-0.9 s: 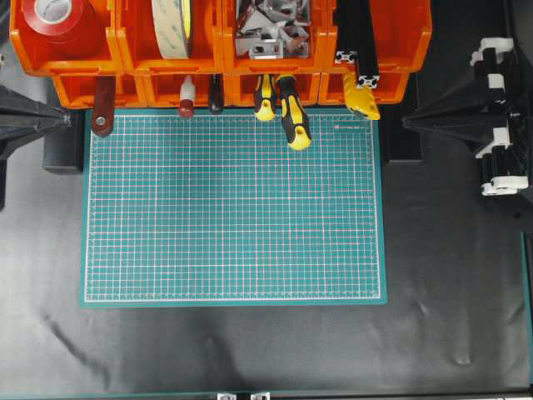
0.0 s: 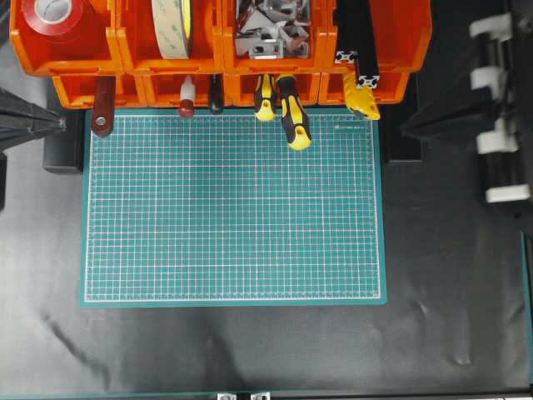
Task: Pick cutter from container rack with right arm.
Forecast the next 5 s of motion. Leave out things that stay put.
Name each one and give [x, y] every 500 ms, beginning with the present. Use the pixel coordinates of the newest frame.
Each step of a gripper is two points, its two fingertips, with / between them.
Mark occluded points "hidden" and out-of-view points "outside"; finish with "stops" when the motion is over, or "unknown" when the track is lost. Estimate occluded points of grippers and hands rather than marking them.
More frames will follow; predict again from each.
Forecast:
yellow utility cutter: [354, 88] [354, 88] [354, 88] [354, 88] [353, 89] [352, 91] [351, 92] [359, 140] [314, 232] [256, 238] [222, 207]
robot's left gripper: [51, 124]/[50, 132] [48, 123]/[47, 131] [48, 122]/[47, 129] [49, 119]/[48, 127] [48, 123]/[48, 130] [49, 123]/[48, 131] [49, 124]/[48, 131] [15, 111]/[13, 120] outside outside outside
robot's right gripper: [415, 141]/[414, 129] [401, 135]/[403, 125] [393, 167]/[396, 144] [370, 168]/[377, 113] [352, 161]/[361, 109] [354, 150]/[361, 112] [350, 149]/[356, 123] [357, 204]/[364, 174] [327, 320]/[328, 290] [269, 313]/[258, 293] [236, 263]/[223, 245]

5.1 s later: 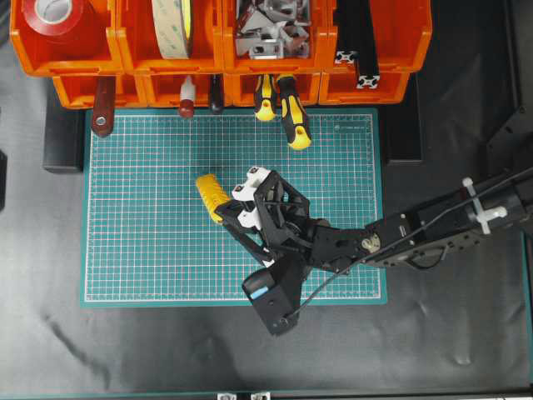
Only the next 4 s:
yellow utility cutter: [216, 200] [225, 208] [235, 215] [247, 215] stops
robot's right gripper: [235, 260]/[222, 242] [252, 277]/[239, 260] [272, 291]/[247, 257] [283, 302]/[266, 249] [311, 294]/[304, 229] [389, 287]/[368, 216] [441, 217]/[429, 145] [444, 195]/[438, 122] [449, 188]/[445, 116]

